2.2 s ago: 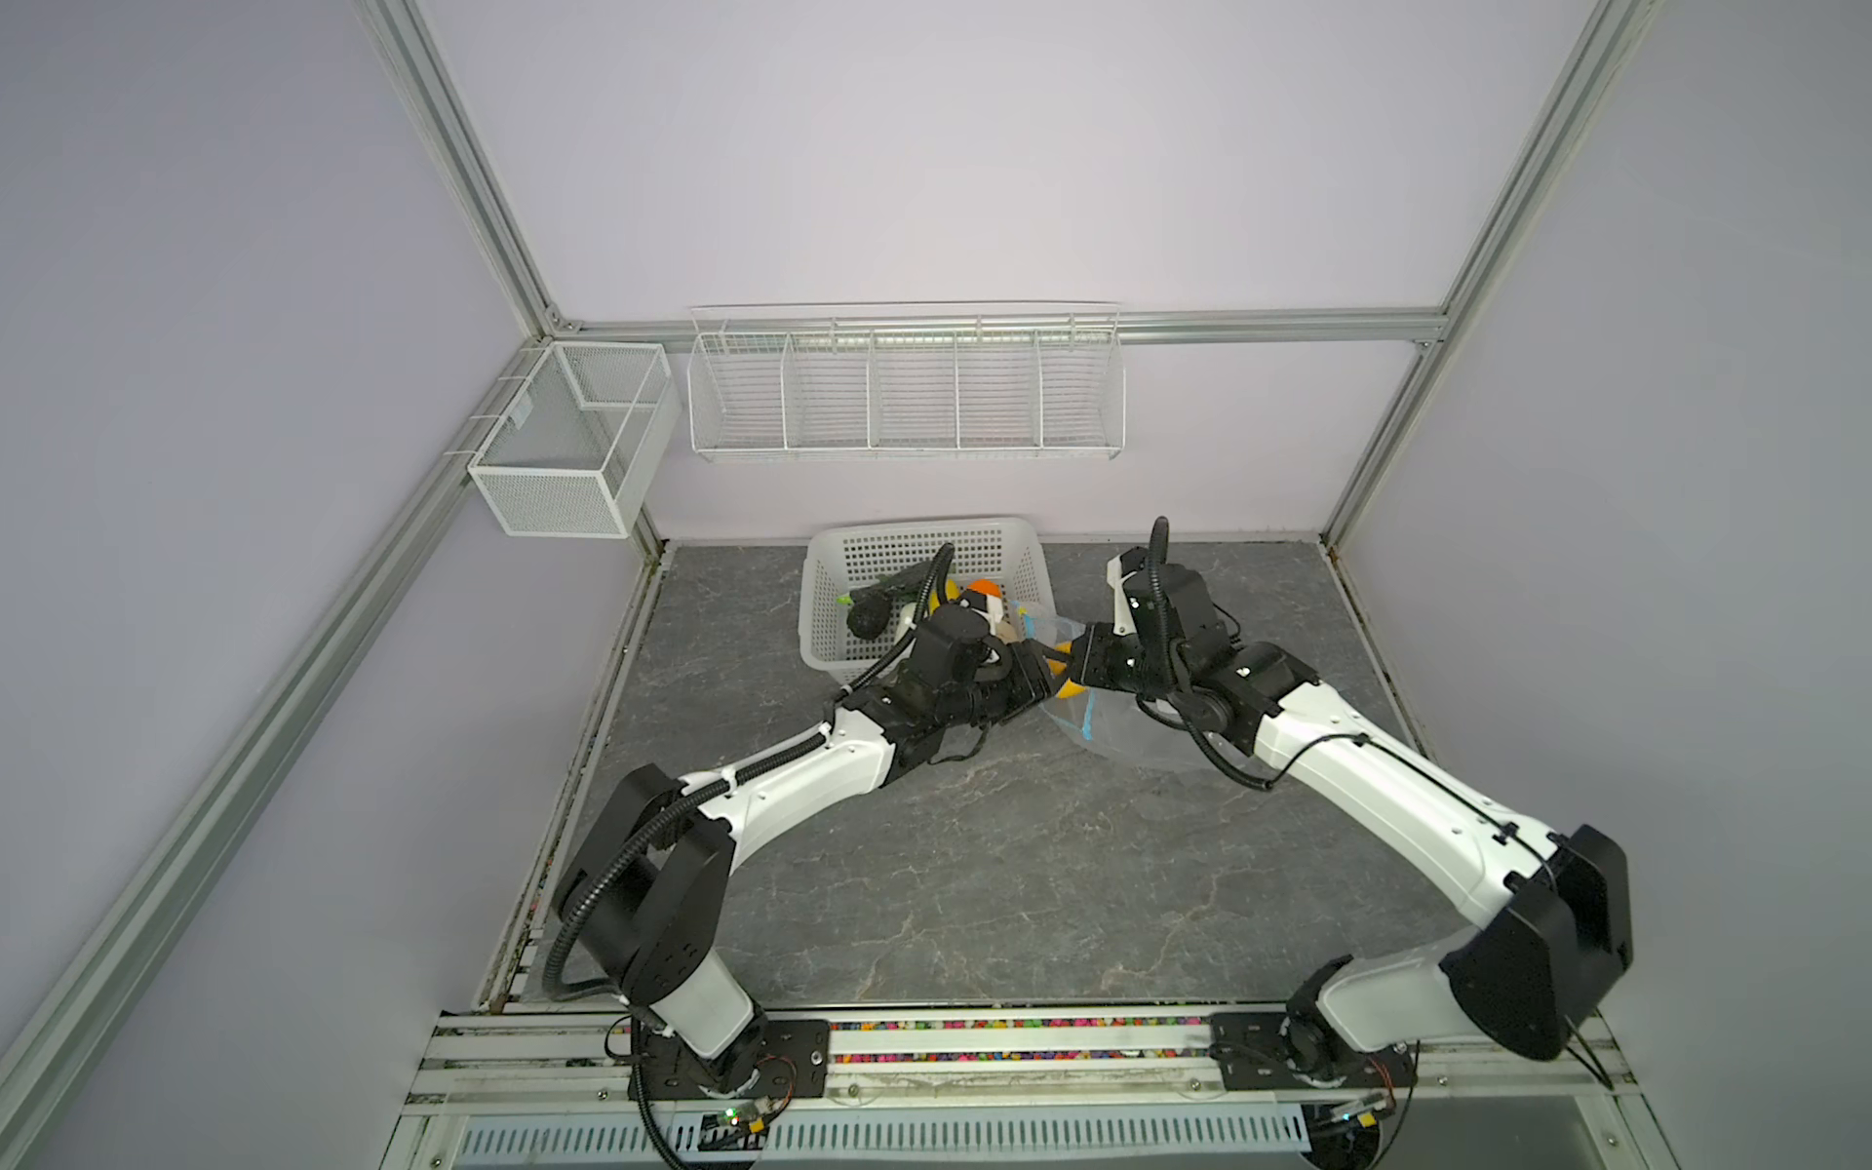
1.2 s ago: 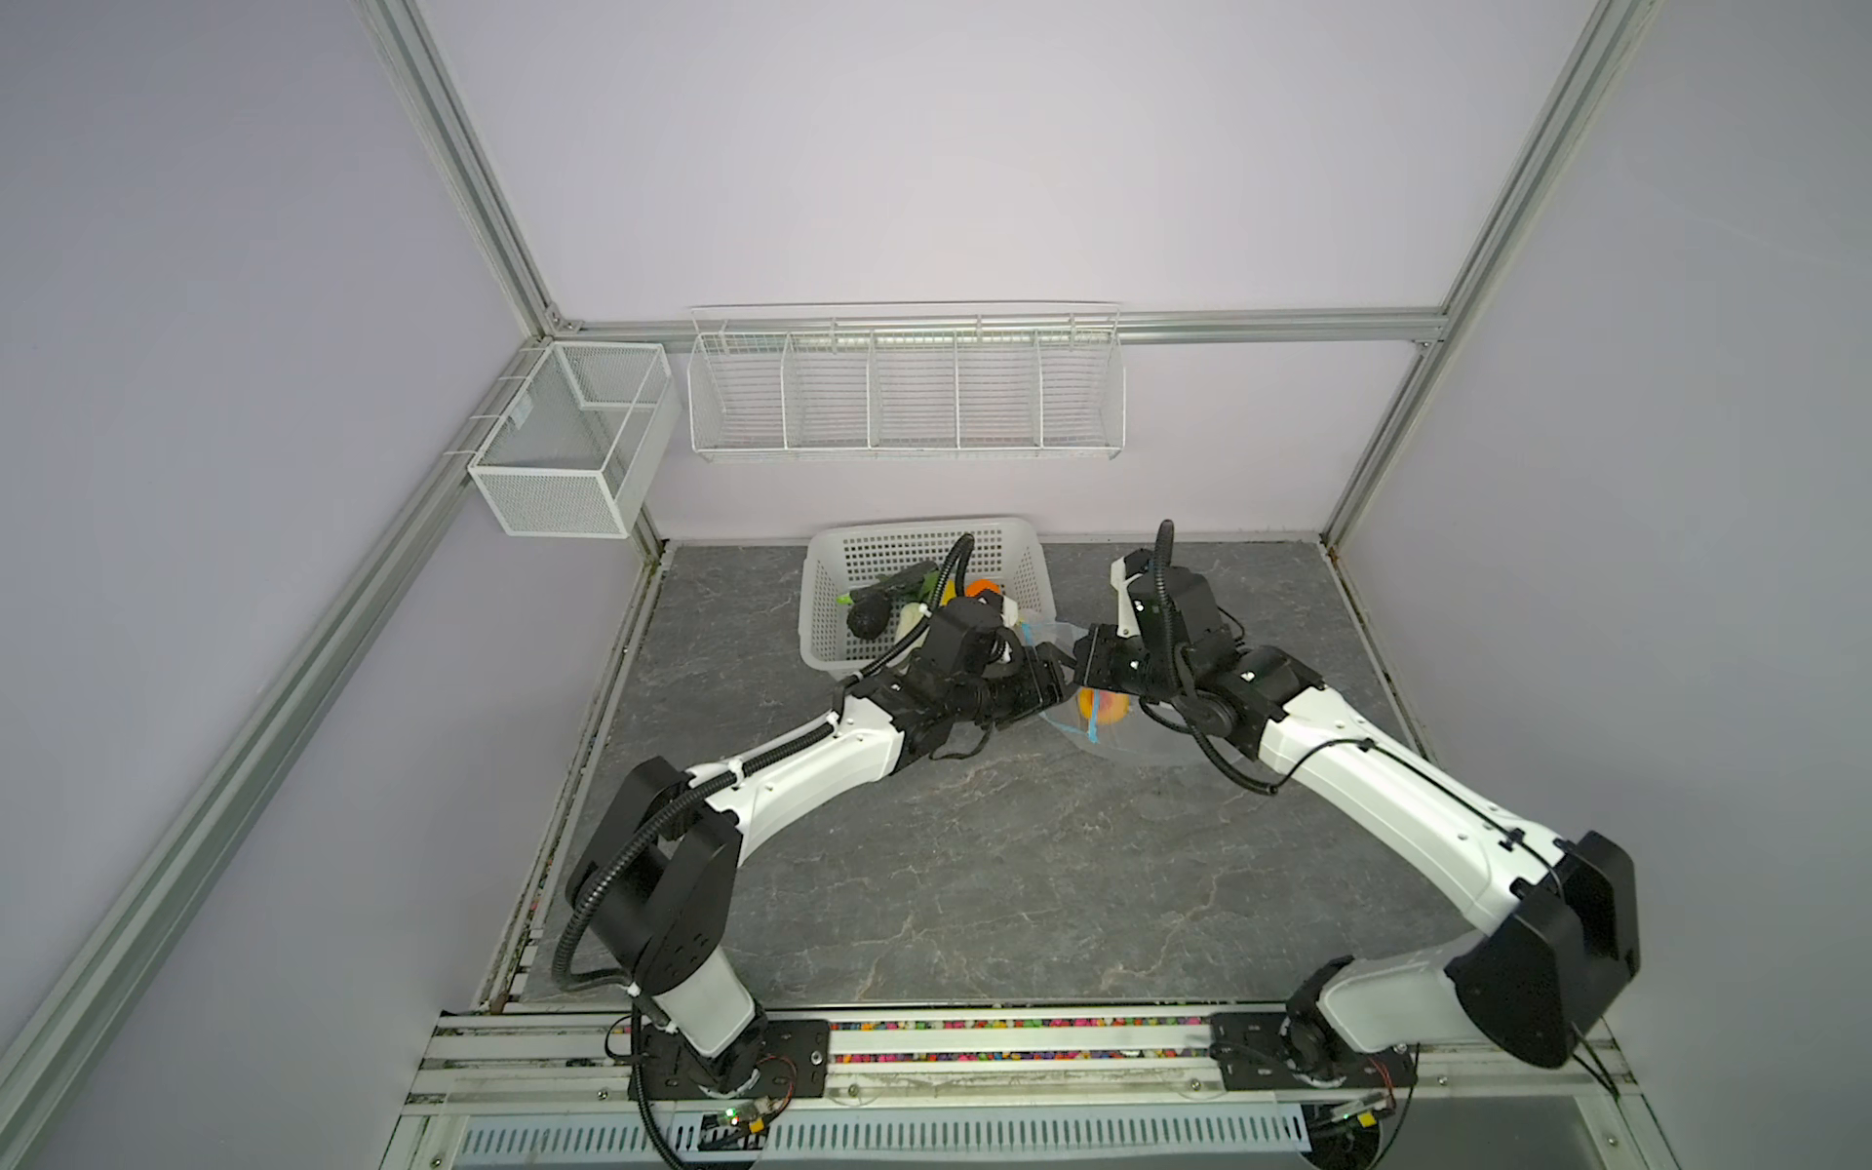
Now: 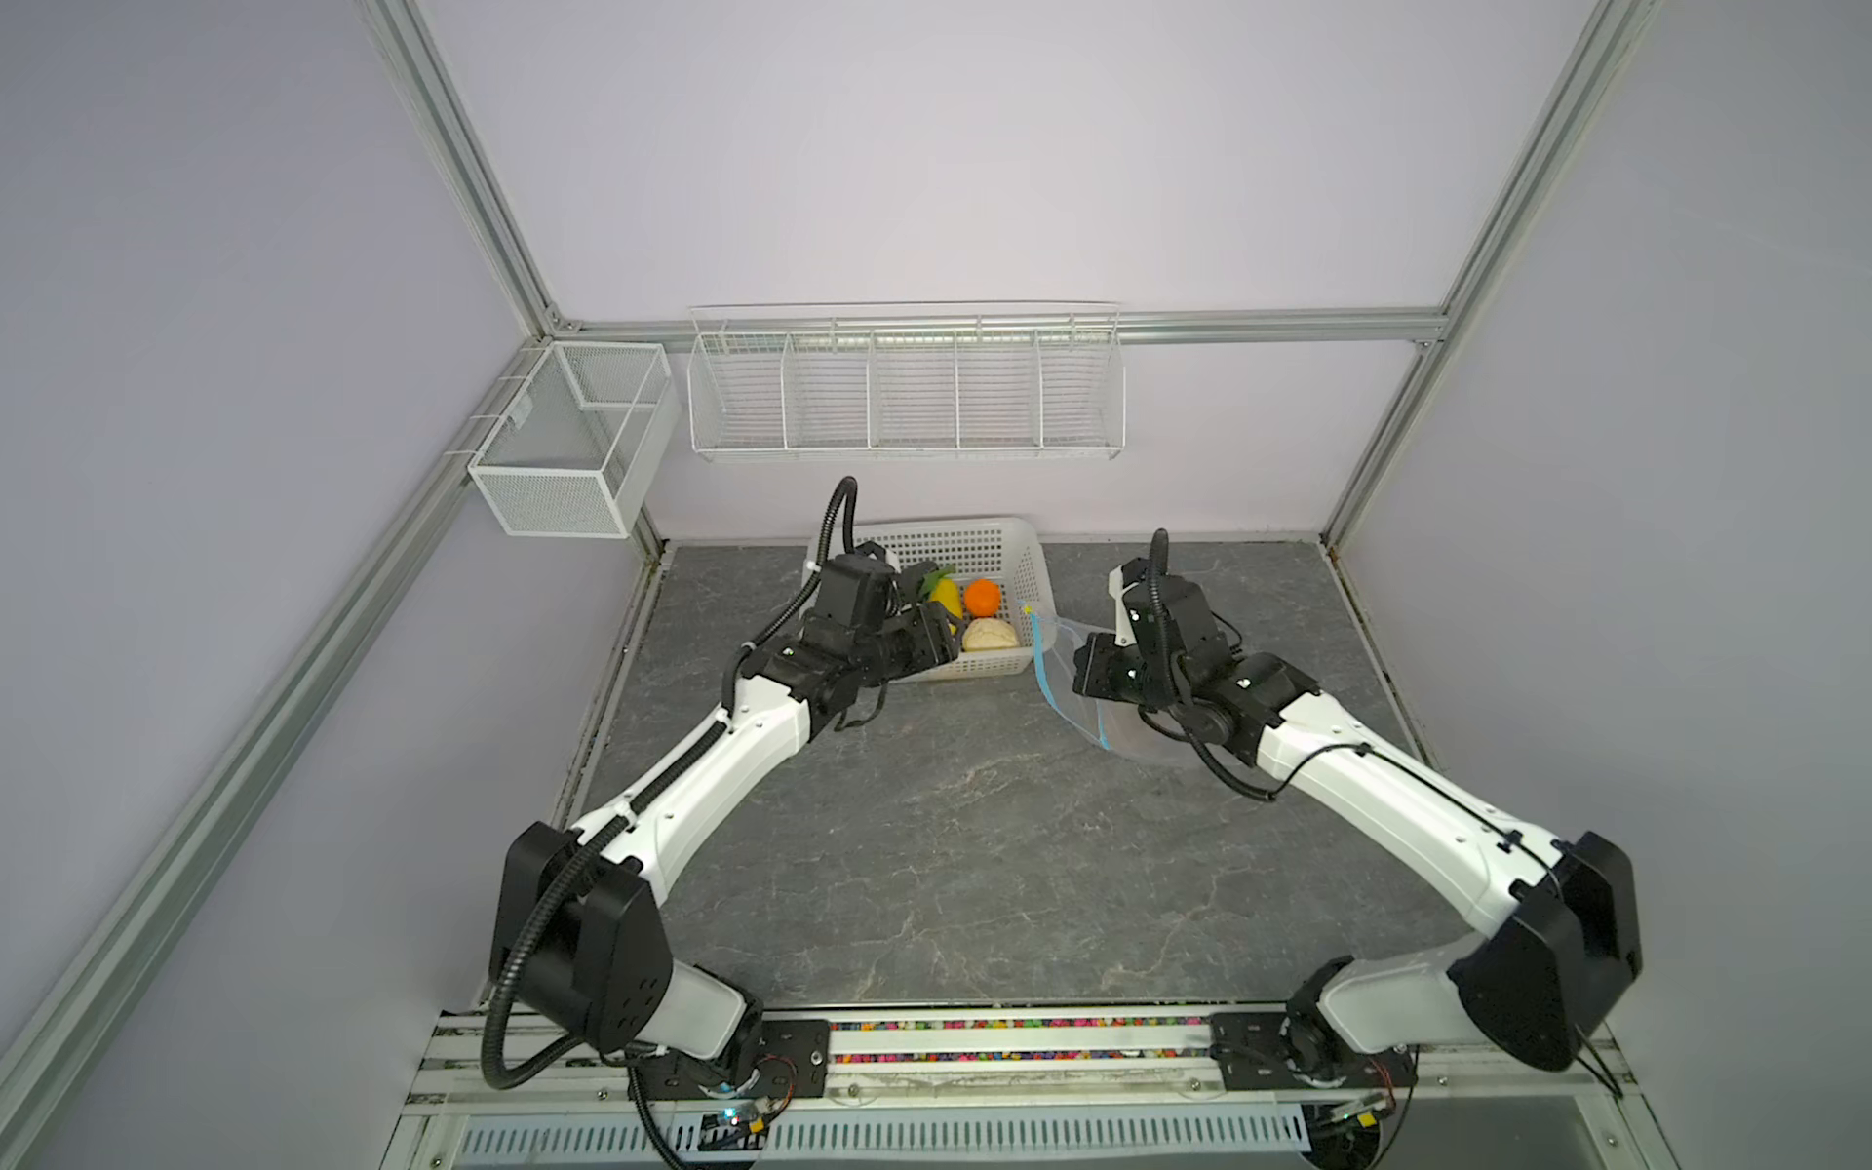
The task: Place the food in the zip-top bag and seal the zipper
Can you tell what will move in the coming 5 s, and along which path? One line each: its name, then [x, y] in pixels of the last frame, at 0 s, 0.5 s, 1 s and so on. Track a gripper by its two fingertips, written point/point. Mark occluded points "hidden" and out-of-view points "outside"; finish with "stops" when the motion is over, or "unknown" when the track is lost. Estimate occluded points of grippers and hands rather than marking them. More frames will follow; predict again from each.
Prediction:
left gripper: [959, 649]/[954, 617] [917, 635]/[925, 606] [897, 633]/[923, 614] stops

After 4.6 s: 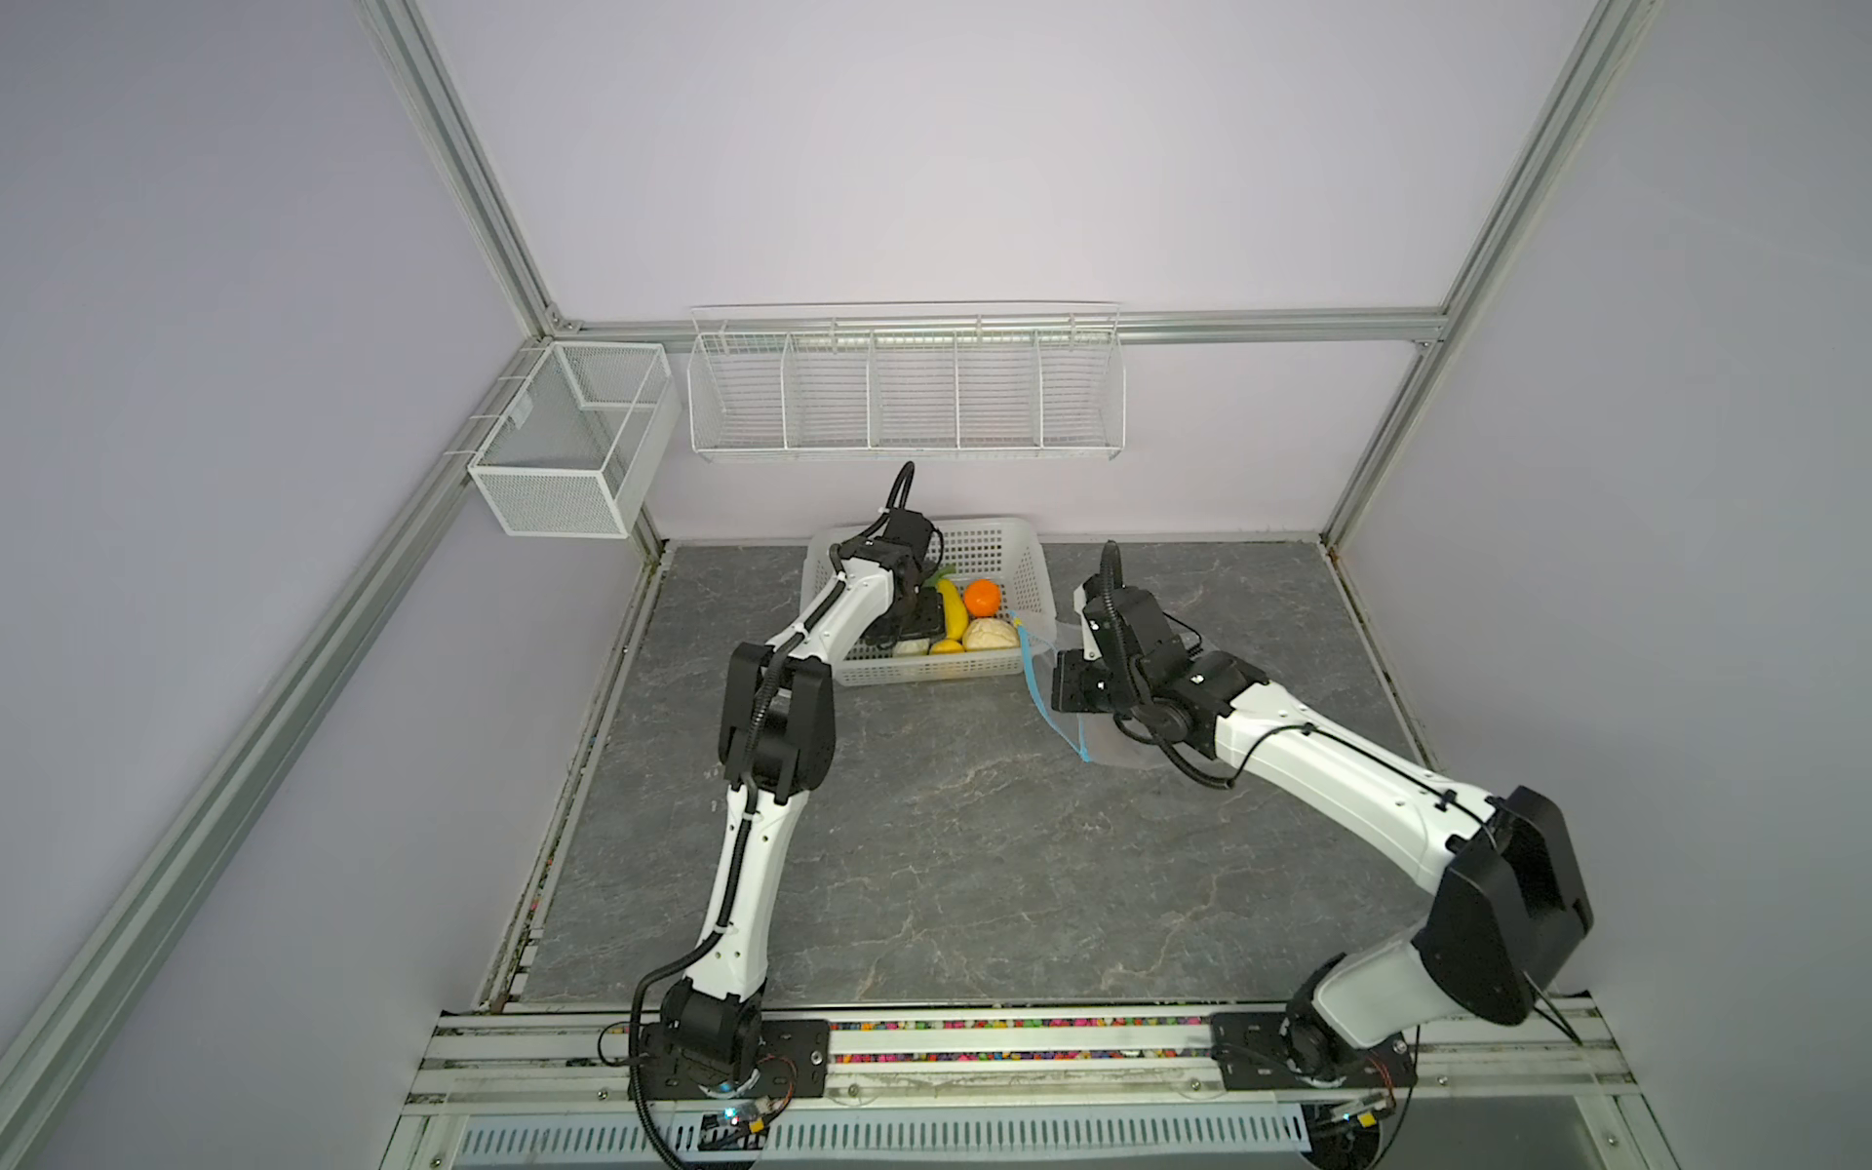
white radish with green leaves: [913, 611] [913, 611] [909, 610] [905, 609] [905, 604] [908, 597] [926, 592] [935, 590] [944, 591] [954, 594] [962, 600]
left gripper: [901, 635]/[939, 632] [901, 635]/[933, 632] [895, 634]/[928, 629] [889, 632]/[923, 627] [889, 628]/[923, 618] [894, 624]/[926, 606] [923, 619]/[953, 597] [935, 612]/[964, 589] [942, 613]/[971, 590] [952, 619]/[982, 594] [962, 626]/[994, 600]
right gripper: [1053, 682]/[1056, 690] [1050, 682]/[1053, 690] [1048, 680]/[1051, 689] [1045, 679]/[1048, 688] [1043, 679]/[1046, 687] [1041, 678]/[1044, 687] [1037, 672]/[1040, 681] [1030, 662]/[1033, 671] [1023, 654]/[1026, 663] stops

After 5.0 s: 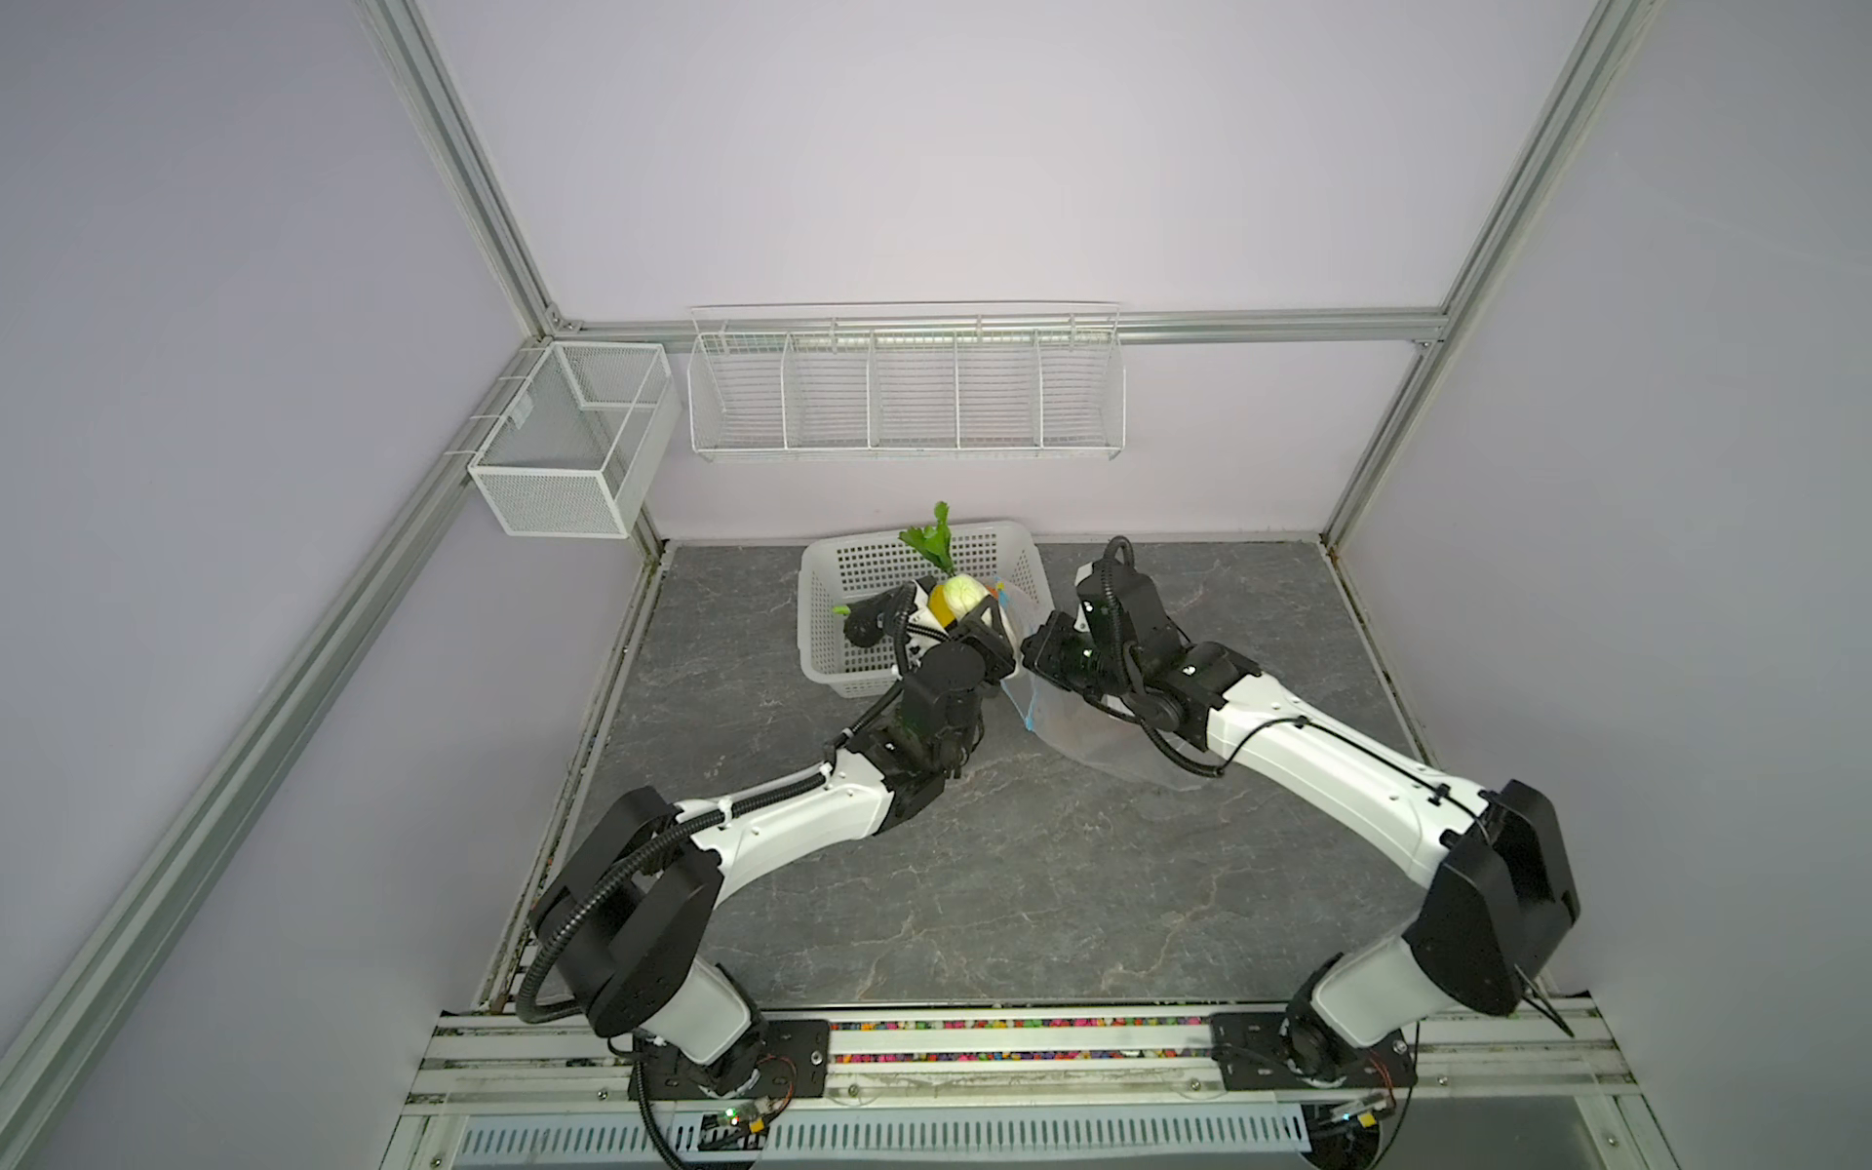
white radish with green leaves: [962, 600] [971, 600] [975, 603] [982, 612] [1031, 653] [1109, 712] [1126, 720] [1136, 722] stops
left gripper: [962, 626]/[994, 600] [968, 623]/[1000, 597] [973, 627]/[1005, 603] [979, 638]/[1012, 614] [978, 643]/[1015, 618] [967, 649]/[1006, 641] [949, 641]/[984, 635] [937, 619]/[976, 605] [940, 614]/[984, 607] [940, 629]/[985, 623] [934, 643]/[982, 637]

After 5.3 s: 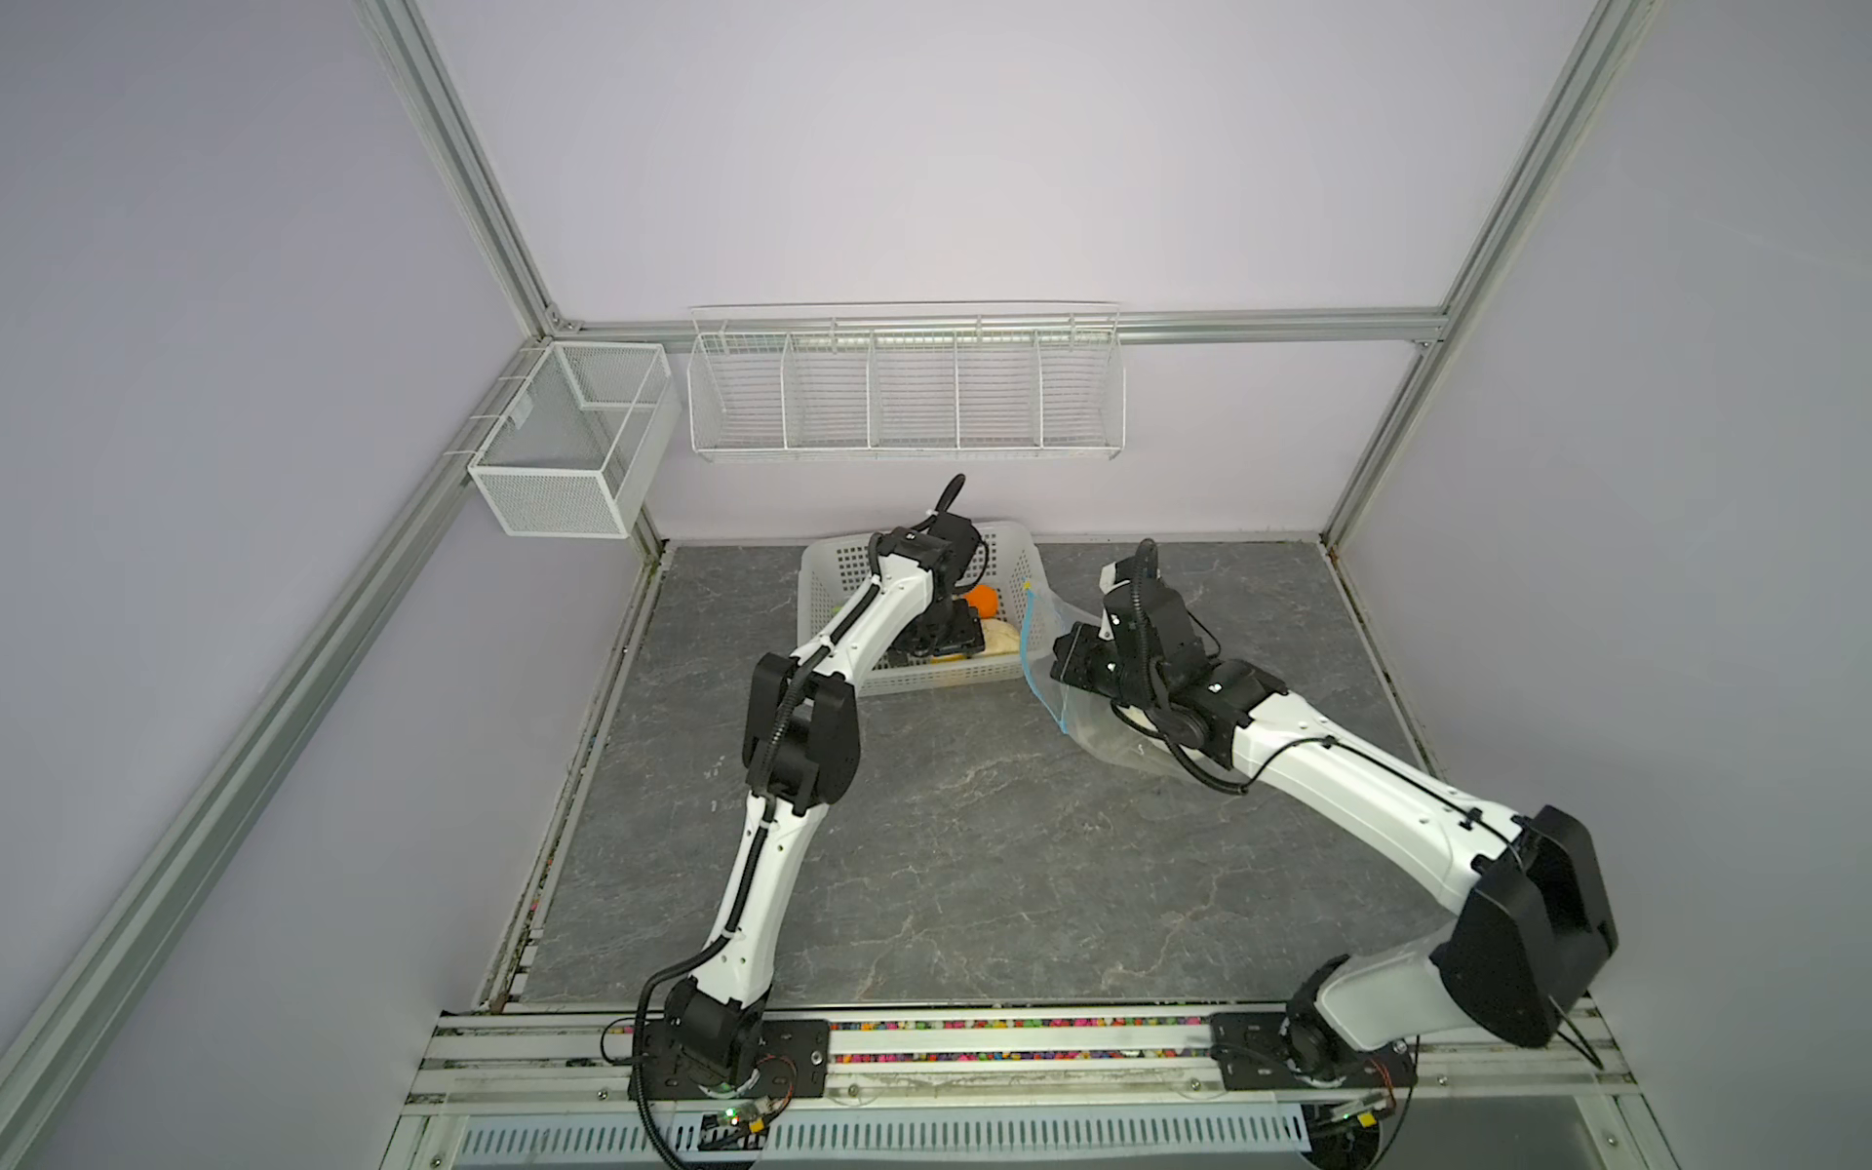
golden yellow round fruit: [948, 655] hidden hidden hidden hidden hidden hidden [936, 658] [929, 661] [958, 652] [995, 626]
left gripper: [930, 652]/[980, 646] [924, 658]/[977, 652] [924, 661]/[977, 655] [924, 667]/[974, 661] [927, 667]/[969, 663] [927, 667]/[968, 664] [925, 665]/[966, 662] [920, 662]/[961, 659] [912, 661]/[953, 657] [950, 661]/[982, 643] [993, 641]/[1013, 614]

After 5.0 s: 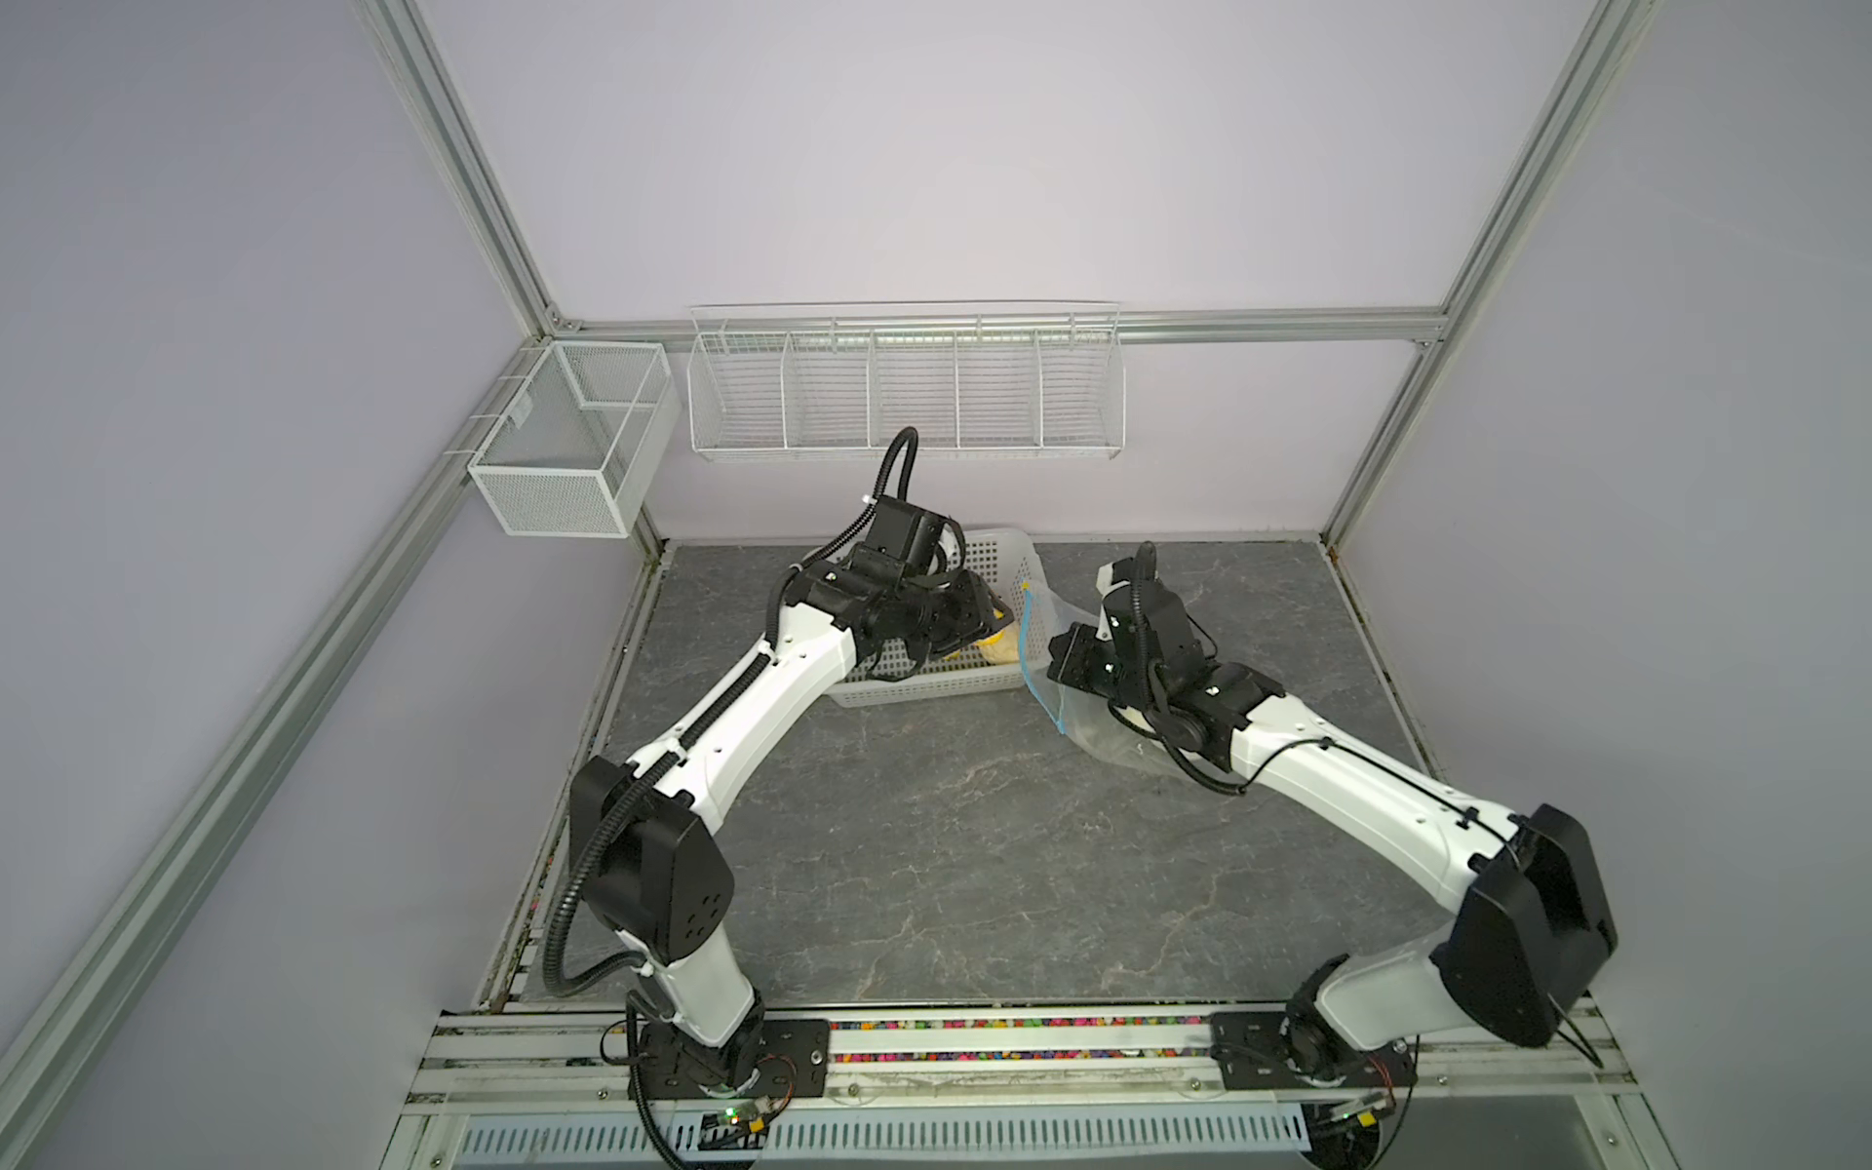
golden yellow round fruit: [994, 626] [1009, 626] [1018, 620] [1021, 617] [1033, 623] [1033, 629] [1033, 634] [1033, 638] [1035, 643] [1038, 658] [1077, 690]
left gripper: [992, 641]/[1012, 614] [1009, 641]/[1033, 611] [1018, 635]/[1044, 603] [1021, 632]/[1047, 600] [1033, 638]/[1059, 608] [1030, 646]/[1057, 617] [1030, 652]/[1057, 621] [1030, 655]/[1059, 623] [1033, 661]/[1059, 629] stops

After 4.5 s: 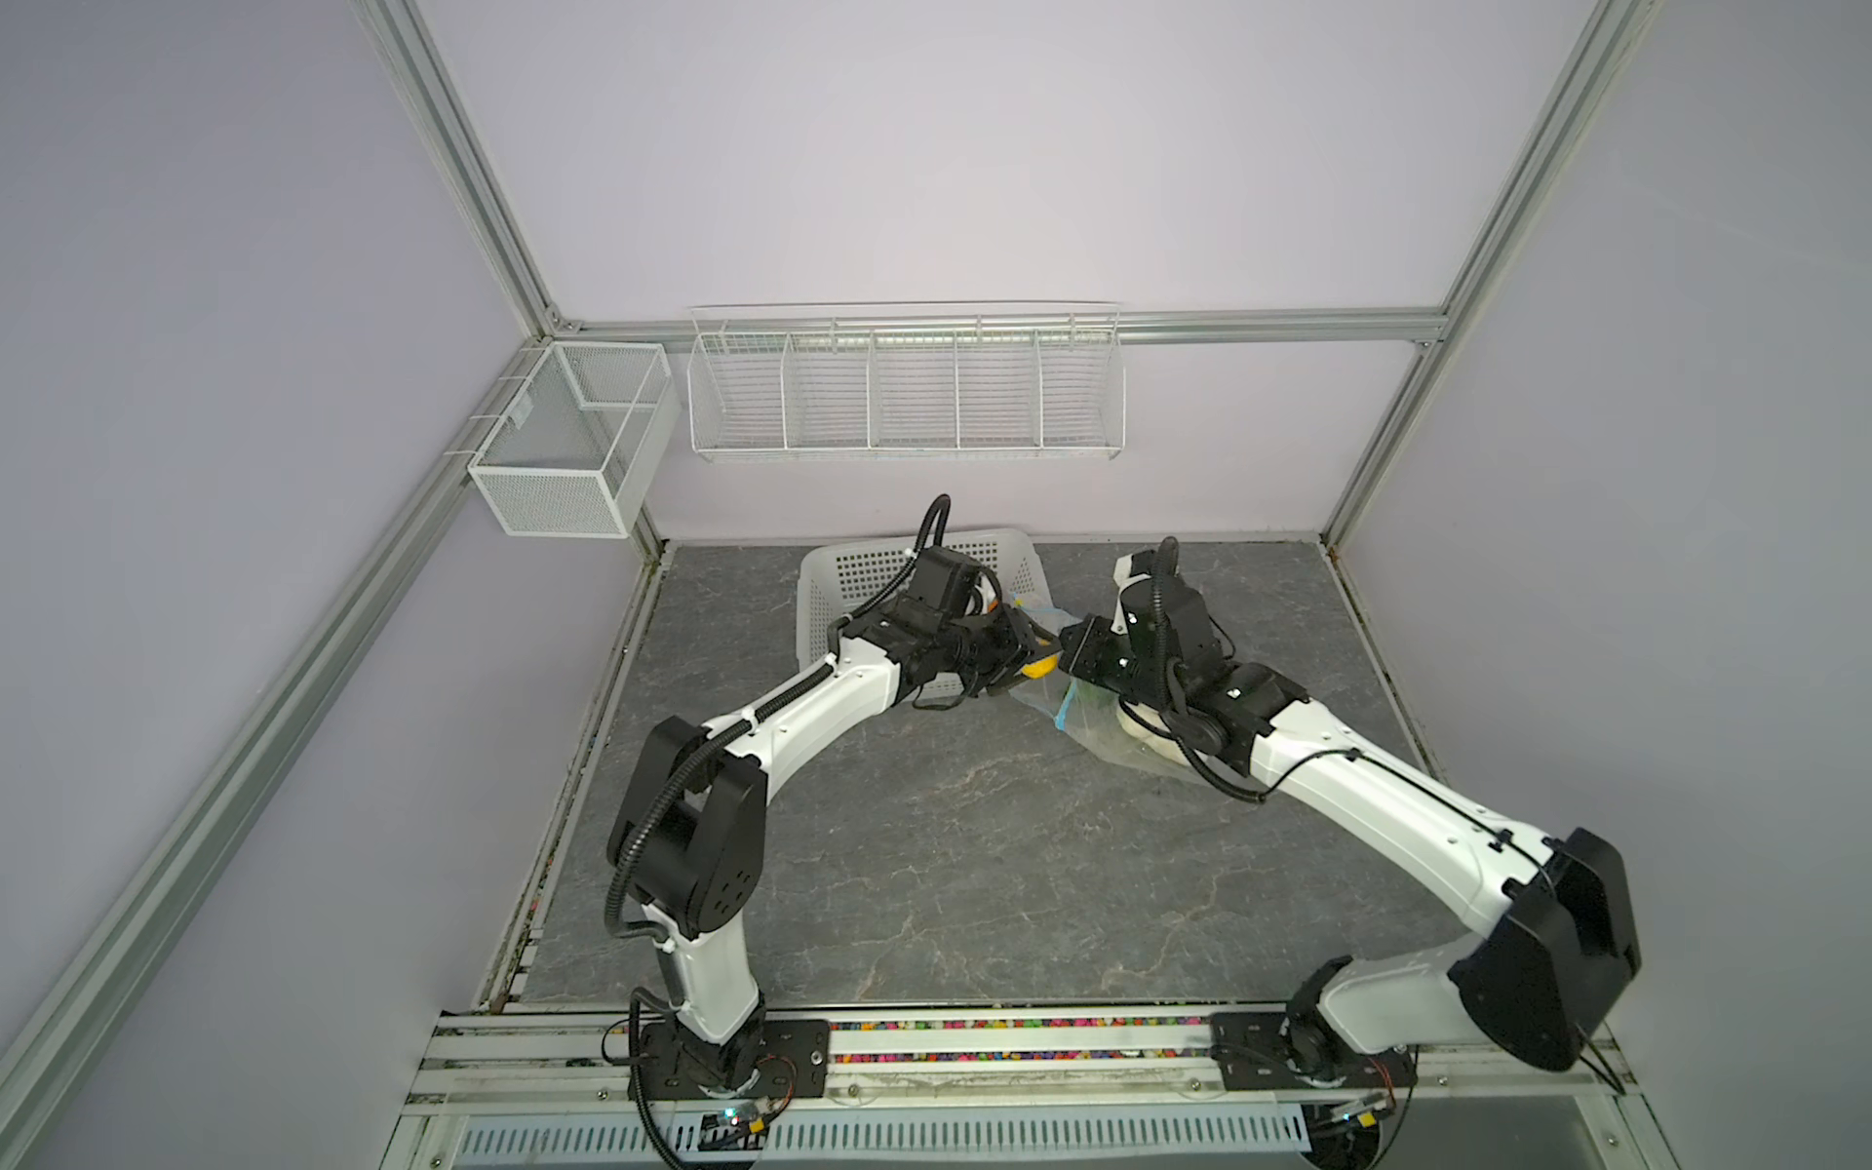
golden yellow round fruit: [1038, 658] [1077, 690] [1116, 722] [1155, 755] stops
left gripper: [1038, 676]/[1062, 646] [1035, 670]/[1056, 642] [1033, 664]/[1050, 637] [1030, 658]/[1044, 632] [991, 653]/[1003, 624] [955, 645]/[976, 621] [934, 641]/[966, 622] [927, 640]/[964, 623] stops

